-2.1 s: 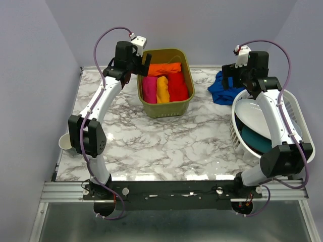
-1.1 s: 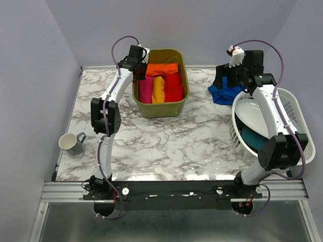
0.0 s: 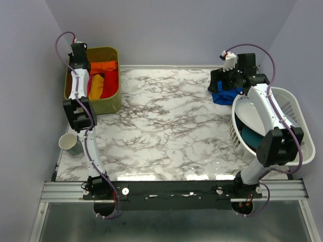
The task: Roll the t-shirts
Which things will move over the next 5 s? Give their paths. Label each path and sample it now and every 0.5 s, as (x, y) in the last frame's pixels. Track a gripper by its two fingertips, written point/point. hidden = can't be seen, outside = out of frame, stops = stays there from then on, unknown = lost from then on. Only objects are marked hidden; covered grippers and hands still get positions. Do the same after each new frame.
blue panda t-shirt: (228, 89) (228, 89) (228, 89) (228, 89) (228, 89) (228, 89) (209, 94) (190, 100) (184, 121) (171, 98) (162, 76)
robot's left gripper: (69, 71)/(69, 71) (61, 65)/(61, 65) (83, 73)/(83, 73) (97, 112)/(97, 112) (73, 104)/(73, 104) (71, 106)/(71, 106) (98, 74)/(107, 77) (99, 69)/(109, 72) (106, 86)/(116, 90) (96, 89)/(109, 93) (112, 108)/(126, 119)
robot's right gripper: (209, 89)/(223, 84) (210, 89)/(224, 83) (216, 89)/(227, 78) (216, 89)/(224, 77) (216, 92)/(222, 80) (216, 90)/(218, 88) (203, 69)/(203, 69) (203, 62)/(203, 62) (182, 108)/(182, 108) (163, 41)/(163, 41) (187, 11)/(187, 11)

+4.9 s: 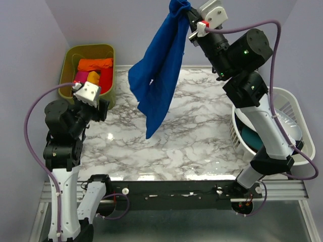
blue panda t-shirt: (158, 71) (171, 91) (182, 107) (183, 108) (179, 106) (174, 112) (164, 130) (161, 132) stops
robot's left gripper: (95, 93)/(110, 100) (126, 121)/(135, 132) (141, 131)/(148, 141) (155, 129)/(162, 134) (151, 118)/(151, 118) (110, 104)/(110, 104) (132, 103)/(132, 103) (122, 86)/(130, 91) (122, 100)/(129, 104) (114, 100)/(121, 104) (108, 100)/(116, 103)
robot's right gripper: (186, 5)/(186, 5) (178, 69)/(178, 69) (196, 66)/(196, 66) (197, 69)/(197, 69) (203, 76)/(203, 76) (233, 87)/(233, 87) (202, 101)/(203, 101) (209, 103)/(217, 95) (215, 131)/(214, 122) (211, 130)/(208, 124) (210, 129)/(207, 124)

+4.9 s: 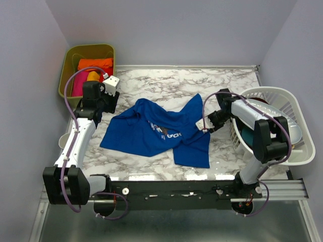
robot's left gripper: (108, 100)/(116, 103) (108, 100)/(116, 103) (106, 101)/(114, 104) (107, 100)/(115, 103) (108, 100)/(116, 103) (109, 101)/(118, 104) (114, 112)/(123, 116) (131, 127)/(135, 132) (130, 120)/(133, 124) (130, 123)/(132, 126) (131, 123)/(132, 124)
robot's right gripper: (210, 129)/(207, 123) (209, 132)/(206, 126) (209, 131)/(205, 127) (208, 130)/(205, 127) (206, 129)/(205, 127) (202, 119)/(202, 119) (204, 94)/(204, 94) stops

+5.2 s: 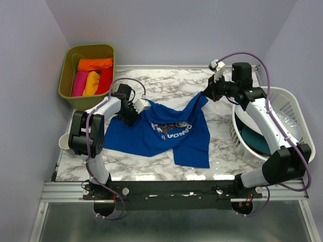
blue panda t-shirt: (161, 131) (161, 131) (162, 131) (164, 125) stops
robot's left gripper: (130, 123)/(132, 126) (130, 124)/(131, 125) (129, 120)/(129, 120) (105, 78)/(105, 78) (128, 118)/(131, 124) (128, 119)/(129, 123) (125, 116)/(127, 121) (124, 118)/(126, 123) (124, 120)/(124, 120) (124, 119)/(124, 120) (124, 116)/(124, 116)
robot's right gripper: (202, 93)/(202, 93) (202, 93)/(202, 93) (204, 91)/(204, 91) (215, 70)/(215, 70) (215, 73)/(215, 73) (214, 80)/(214, 80) (215, 82)/(215, 82) stops

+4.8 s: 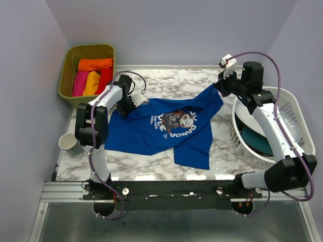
blue panda t-shirt: (166, 126) (163, 119) (158, 106) (161, 107) (158, 135) (161, 146) (170, 151) (172, 145) (171, 137) stops
robot's left gripper: (125, 118)/(125, 118) (110, 86)/(110, 86) (81, 66)/(81, 66) (53, 65)/(53, 65) (29, 91)/(29, 91) (34, 88)/(34, 88) (107, 101)/(107, 101) (116, 101)/(116, 101) (113, 97)/(113, 97) (115, 90)/(115, 90) (116, 94)/(116, 94)
robot's right gripper: (215, 85)/(215, 85) (226, 69)/(226, 69) (249, 39)/(249, 39) (299, 40)/(299, 40) outside outside (227, 67)/(227, 67) (208, 73)/(208, 73) (207, 63)/(207, 63) (207, 66)/(207, 66) (213, 75)/(213, 75)

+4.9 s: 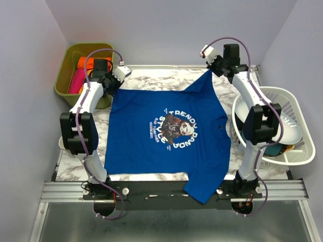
blue panda t-shirt: (171, 135) (171, 136) (171, 140) (171, 144) (171, 146) (171, 146) (171, 147) (171, 147) (170, 145) (168, 140) (168, 136)
robot's left gripper: (115, 90)/(115, 90) (117, 97)/(117, 97) (112, 103)/(112, 103) (109, 112)/(109, 112) (109, 117)/(109, 117) (108, 122)/(108, 122) (108, 105)/(108, 111) (123, 115)/(123, 115) (116, 119)/(116, 119) (111, 116)/(111, 116) (113, 109)/(113, 110)
robot's right gripper: (212, 68)/(212, 68) (212, 87)/(212, 87) (219, 95)/(219, 95) (221, 110)/(221, 110) (219, 122)/(219, 122) (218, 131)/(218, 131) (210, 120)/(214, 115) (212, 112)/(215, 109) (215, 114)/(216, 111) (216, 113)/(216, 110) (212, 103)/(213, 98)

